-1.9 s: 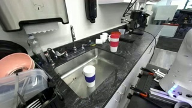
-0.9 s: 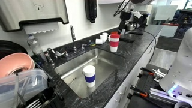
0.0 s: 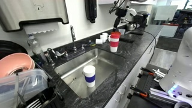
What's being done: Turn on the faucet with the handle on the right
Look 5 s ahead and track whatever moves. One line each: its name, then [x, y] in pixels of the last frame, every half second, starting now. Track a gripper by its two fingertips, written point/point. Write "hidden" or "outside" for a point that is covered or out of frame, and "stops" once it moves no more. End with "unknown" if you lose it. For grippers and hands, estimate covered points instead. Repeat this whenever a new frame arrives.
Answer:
gripper: [115, 28]/[114, 31] [104, 29]/[103, 33] [102, 29]/[102, 33] [100, 28]/[99, 33] [94, 32]/[95, 36] [91, 34]/[92, 39] [91, 34]/[92, 39] [91, 36]/[91, 41] [90, 38]/[91, 42] stops

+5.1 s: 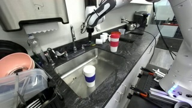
gripper: [90, 39]/[90, 43] [90, 40]/[90, 43] [89, 43]/[89, 43] stops

